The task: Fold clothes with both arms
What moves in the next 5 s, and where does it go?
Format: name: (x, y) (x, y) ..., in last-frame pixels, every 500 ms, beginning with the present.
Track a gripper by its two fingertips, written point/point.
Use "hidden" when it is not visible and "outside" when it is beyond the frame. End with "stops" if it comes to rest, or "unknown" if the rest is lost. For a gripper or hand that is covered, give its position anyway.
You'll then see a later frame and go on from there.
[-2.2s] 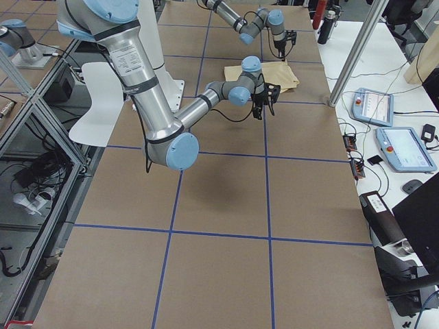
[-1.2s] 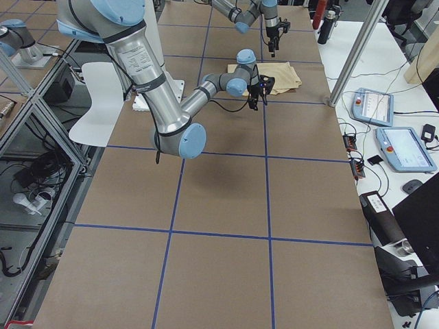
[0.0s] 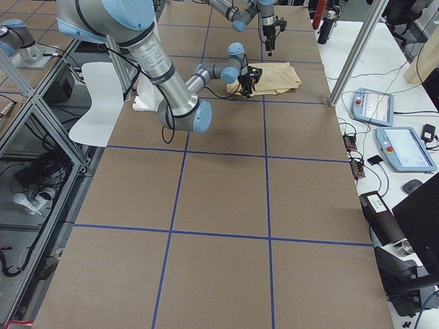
pale yellow shirt: (263, 78) (263, 78) (263, 78) (263, 78) (263, 78) (263, 78) (260, 82) (253, 88) (248, 93) stops
robot's right gripper: (251, 94)/(249, 98) (251, 95)/(250, 99) (251, 93)/(250, 97) (250, 93)/(249, 97) (250, 94)/(249, 97) (250, 93)/(250, 93) (246, 96)/(246, 96) (232, 103)/(232, 103) (233, 99)/(230, 105) (242, 89)/(237, 99) (239, 95)/(238, 98)

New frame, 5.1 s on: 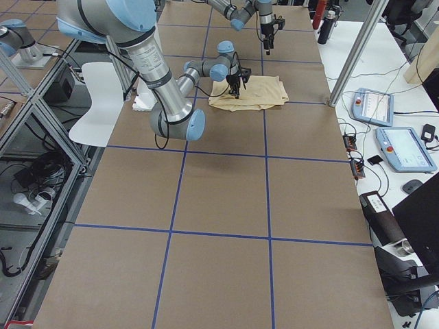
robot's left gripper: (272, 49)/(269, 55) (272, 49)/(269, 55) (272, 49)/(268, 55) (270, 50)/(267, 56) (247, 61)/(244, 65) (223, 70)/(222, 75) (218, 76)/(218, 78) stops
robot's right gripper: (238, 96)/(237, 99) (238, 100)/(238, 100) (239, 109)/(239, 109) (244, 104)/(241, 113) (244, 99)/(239, 112) (241, 100)/(236, 113) stops

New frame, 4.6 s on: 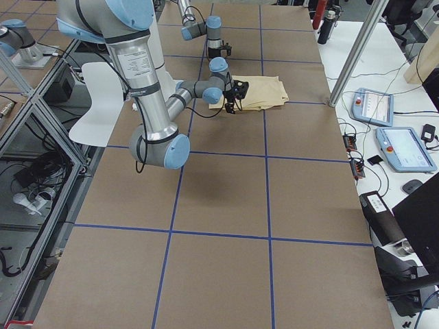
pale yellow shirt: (248, 93) (248, 93) (248, 93) (248, 93) (248, 93) (248, 93) (247, 93) (246, 93) (242, 93) (235, 93) (228, 94)
robot's left gripper: (216, 78)/(216, 80) (216, 78)/(215, 79) (215, 79)/(215, 79) (215, 78)/(215, 79) (215, 78)/(215, 78) (215, 78)/(215, 78) (215, 78)/(215, 78) (215, 78)/(215, 78) (206, 72)/(206, 72) (192, 59)/(192, 59) (203, 65)/(203, 65)
robot's right gripper: (239, 100)/(234, 113) (238, 100)/(233, 113) (235, 98)/(227, 110) (227, 94)/(217, 103) (220, 95)/(209, 102) (219, 97)/(209, 102) (215, 99)/(213, 100) (214, 98)/(213, 98) (203, 88)/(202, 89) (195, 80)/(194, 81) (212, 84)/(212, 84)

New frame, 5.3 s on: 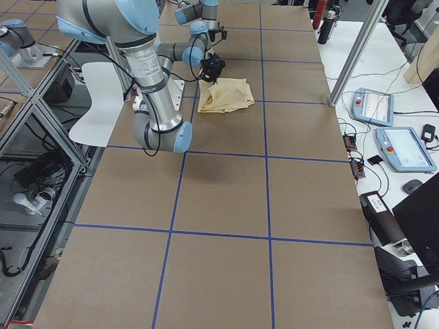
pale yellow shirt: (224, 94) (230, 94) (233, 95) stops
robot's left gripper: (217, 68)/(217, 68) (237, 69)/(237, 69) (246, 71)/(246, 71) (250, 68)/(251, 72) (258, 54)/(256, 61) (264, 40)/(259, 46) (265, 19)/(258, 26) (259, 8)/(252, 14) (254, 0)/(249, 7) outside outside
robot's right gripper: (224, 87)/(224, 87) (238, 90)/(237, 91) (245, 93)/(244, 93) (257, 91)/(253, 95) (261, 79)/(252, 89) (260, 84)/(253, 94) (260, 112)/(256, 126) (254, 158)/(254, 177) (229, 193)/(231, 216) (215, 206)/(216, 229) (212, 208)/(212, 232)

